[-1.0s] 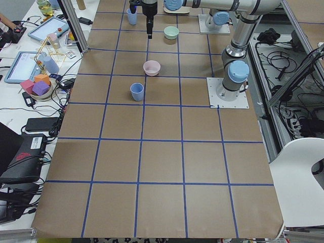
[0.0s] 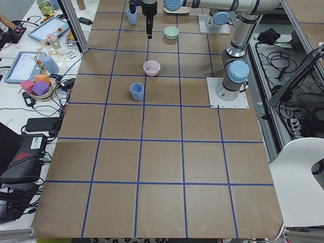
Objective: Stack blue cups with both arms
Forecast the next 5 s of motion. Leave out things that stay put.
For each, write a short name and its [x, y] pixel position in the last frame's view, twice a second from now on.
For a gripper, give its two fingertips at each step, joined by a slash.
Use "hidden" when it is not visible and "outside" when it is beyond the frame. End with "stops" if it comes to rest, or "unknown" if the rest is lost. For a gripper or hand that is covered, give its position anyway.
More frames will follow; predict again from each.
blue cup: [137, 92] [137, 92] [137, 92] [137, 92] [134, 87] [131, 82] [128, 78] [131, 60] [134, 45] stops
right gripper: [150, 39]/[150, 36] [144, 44]/[144, 41] [138, 51]/[138, 47] [131, 77]/[130, 73] [129, 77]/[129, 73] [128, 75]/[128, 72] [127, 73]/[127, 71] [130, 56]/[130, 54] [133, 41]/[133, 39] stops

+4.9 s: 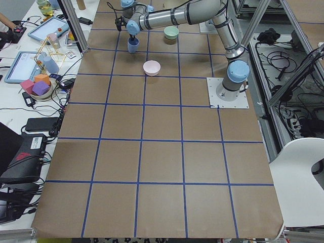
blue cup: hidden hidden [132, 15] [131, 21] [130, 28] [130, 30] [130, 33] [130, 35] [130, 37] stops
right gripper: [133, 42]/[133, 39] [136, 39]/[136, 37] [139, 37]/[139, 34] [144, 39]/[144, 36] [149, 42]/[149, 39] stops
left gripper: outside outside [131, 12]/[131, 10] [130, 17]/[130, 15] [130, 23]/[130, 21] [130, 26]/[130, 24] [130, 27]/[130, 25] [131, 22]/[131, 19] [132, 16]/[132, 14] [133, 13]/[133, 10] outside

